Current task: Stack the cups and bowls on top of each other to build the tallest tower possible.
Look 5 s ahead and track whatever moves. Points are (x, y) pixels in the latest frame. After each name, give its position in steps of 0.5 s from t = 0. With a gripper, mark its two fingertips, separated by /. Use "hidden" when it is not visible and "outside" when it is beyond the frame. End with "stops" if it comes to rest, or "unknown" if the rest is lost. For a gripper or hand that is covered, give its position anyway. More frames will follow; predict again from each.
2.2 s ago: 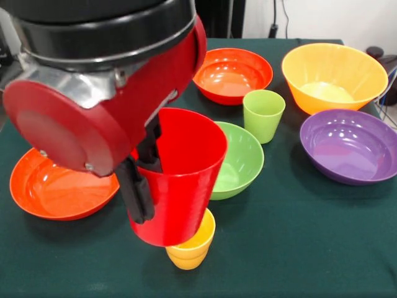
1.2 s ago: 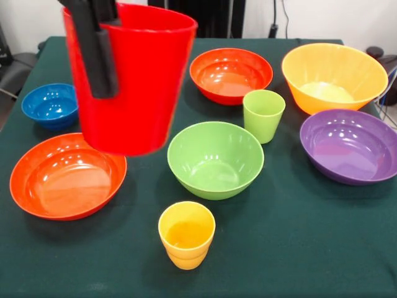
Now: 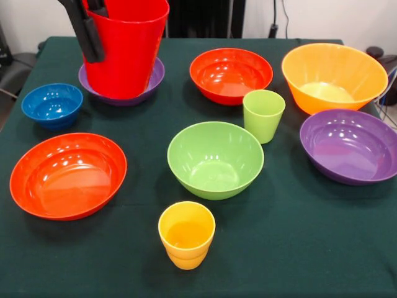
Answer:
red cup: (122, 42) (156, 52) (167, 75) (178, 95) (191, 111) (228, 134) (260, 158) (220, 187) (208, 204) (221, 199) (228, 186)
gripper: (111, 48)/(111, 48) (158, 69)/(158, 69) (169, 87)/(169, 87) (159, 114)/(159, 114) (180, 129)/(180, 129) (234, 155)/(234, 155) (247, 178)/(247, 178) (199, 210)/(199, 210) (186, 229)/(186, 229) (205, 223)/(205, 223) (208, 207)/(208, 207)

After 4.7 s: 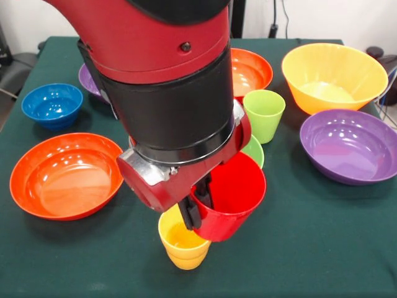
red cup: (226, 194) (228, 183) (228, 186) (232, 190) (236, 193) (227, 193) (218, 194) (216, 197) (213, 200) (203, 202) (190, 201)
gripper: (207, 218)/(207, 218) (209, 205)/(209, 205) (209, 208)/(209, 208) (215, 216)/(215, 216) (223, 217)/(223, 217) (209, 217)/(209, 217) (201, 219)/(201, 219) (203, 221)/(203, 221) (200, 224)/(200, 224) (190, 226)/(190, 226) (181, 226)/(181, 226)

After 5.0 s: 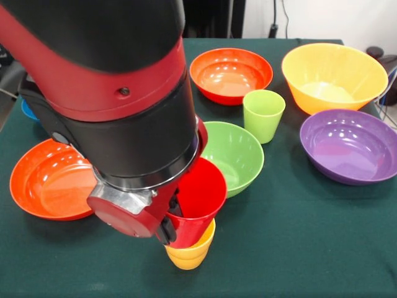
red cup: (190, 201) (190, 196) (192, 186) (192, 181) (198, 181) (199, 174) (202, 170) (213, 171) (222, 173) stops
gripper: (179, 226)/(179, 226) (180, 221)/(180, 221) (183, 207)/(183, 207) (182, 207)/(182, 207) (189, 206)/(189, 206) (189, 199)/(189, 199) (193, 195)/(193, 195) (207, 198)/(207, 198) (216, 199)/(216, 199) (218, 198)/(218, 198) (216, 200)/(216, 200)

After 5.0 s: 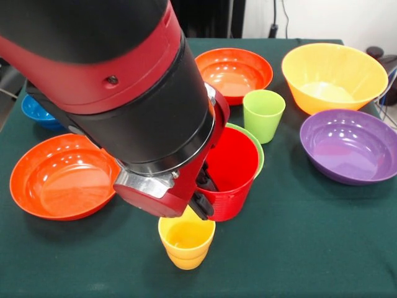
red cup: (223, 173) (223, 174) (221, 174) (218, 179) (213, 189) (206, 199) (201, 205) (194, 208) (176, 207) (162, 207) (159, 208)
gripper: (216, 200)/(216, 200) (217, 201)/(217, 201) (216, 201)/(216, 201) (214, 204)/(214, 204) (208, 216)/(208, 216) (199, 227)/(199, 227) (195, 235)/(195, 235) (189, 235)/(189, 235) (171, 235)/(171, 235) (152, 234)/(152, 234) (158, 236)/(158, 236)

